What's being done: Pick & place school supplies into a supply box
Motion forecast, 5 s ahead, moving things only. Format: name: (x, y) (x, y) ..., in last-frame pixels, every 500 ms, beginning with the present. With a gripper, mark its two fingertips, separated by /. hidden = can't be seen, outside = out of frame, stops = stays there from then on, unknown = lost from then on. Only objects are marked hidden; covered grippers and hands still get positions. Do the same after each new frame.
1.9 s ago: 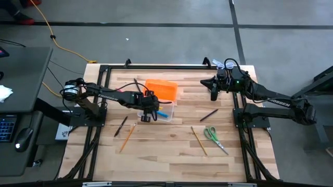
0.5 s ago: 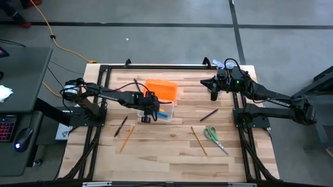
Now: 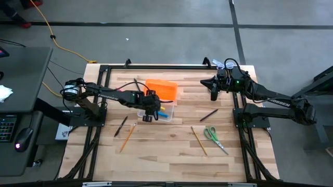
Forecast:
robot's left gripper: (157, 104)/(156, 110) (158, 94)/(157, 100) (142, 94)/(143, 99) (136, 92)/(138, 97) (129, 87)/(131, 92) (123, 93)/(126, 98) (122, 99)/(125, 103) (128, 103)/(130, 106) (128, 101)/(131, 105) (126, 101)/(129, 104) (125, 101)/(128, 105)
robot's right gripper: (200, 81)/(200, 81) (200, 82)/(200, 82) (200, 82)/(200, 82) (200, 82)/(200, 82) (200, 82)/(200, 82) (200, 82)/(200, 82) (199, 87)/(199, 87) (197, 97)/(197, 97) (201, 104)/(201, 104) (204, 112)/(204, 112) (207, 130)/(207, 130)

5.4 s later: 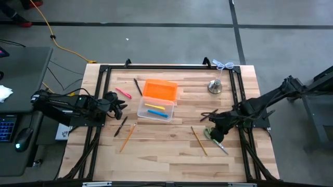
robot's right gripper: (211, 140)/(211, 140) (208, 139)/(208, 139) (208, 137)/(208, 137) (211, 137)/(211, 137) (210, 137)/(213, 136) (208, 134)/(210, 133) stops

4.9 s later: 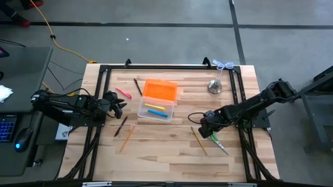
robot's right gripper: (207, 133)/(211, 131) (208, 135)/(212, 132) (208, 134)/(212, 132) (212, 132)/(216, 130) (213, 132)/(218, 130) (215, 132)/(217, 131) (215, 132)/(217, 131) (214, 133)/(216, 133) (210, 132)/(211, 132) (210, 130)/(210, 129) (211, 129)/(215, 127)

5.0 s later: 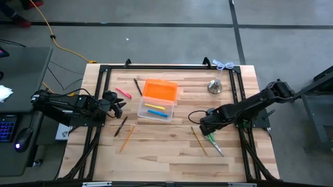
green-handled scissors: (211, 139) (211, 139) (211, 139) (212, 139) (211, 136) (211, 133) (204, 128) (191, 121) (184, 118) (187, 122) (188, 122)
robot's right gripper: (211, 129)/(215, 127) (211, 131)/(215, 128) (210, 131)/(214, 129) (213, 129)/(213, 128) (215, 127)/(215, 127) (213, 125)/(213, 125) (202, 118)/(202, 118) (190, 112)/(190, 112) (183, 108)/(183, 108) (188, 115)/(188, 115) (192, 117)/(192, 117)

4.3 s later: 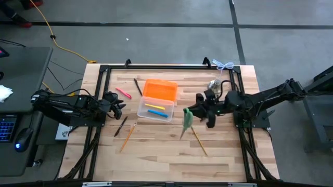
green-handled scissors: (187, 122) (188, 122) (189, 122) (187, 118) (184, 110) (183, 103) (177, 95) (161, 97) (153, 97) stops
robot's right gripper: (184, 111)/(184, 111) (192, 117)/(192, 117) (192, 117)/(192, 117) (183, 106)/(183, 106) (185, 104)/(185, 104) (184, 93)/(184, 93) (178, 86)/(178, 86) (160, 86)/(160, 86) (151, 88)/(151, 88) (152, 90)/(152, 90) (154, 90)/(154, 90)

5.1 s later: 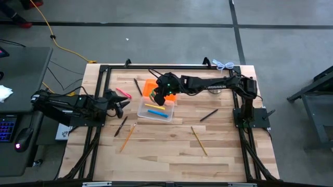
green-handled scissors: (156, 99) (156, 101) (156, 103) (157, 106) (158, 108) (158, 108) (160, 108) (161, 110) (163, 112) (164, 112) (166, 113)
clear supply box with orange lid: (158, 100) (158, 101) (159, 101) (162, 103) (163, 104) (163, 104) (163, 103) (164, 104) (166, 104) (166, 104) (168, 104)
yellow marker: (155, 106) (155, 107) (156, 108) (159, 110) (160, 111) (160, 111) (161, 110) (162, 110) (164, 111) (164, 111) (166, 112)
blue marker: (158, 113) (158, 114) (159, 114) (163, 117) (164, 119) (165, 119) (165, 117) (166, 118) (168, 119) (170, 119) (172, 119)
robot's right gripper: (155, 90)/(155, 90) (154, 92)/(154, 92) (152, 95)/(152, 95) (152, 99)/(152, 99) (152, 101)/(152, 101) (152, 104)/(152, 104) (154, 104)/(154, 104) (155, 105)/(155, 105) (155, 107)/(155, 107) (155, 108)/(155, 108) (157, 109)/(157, 109)

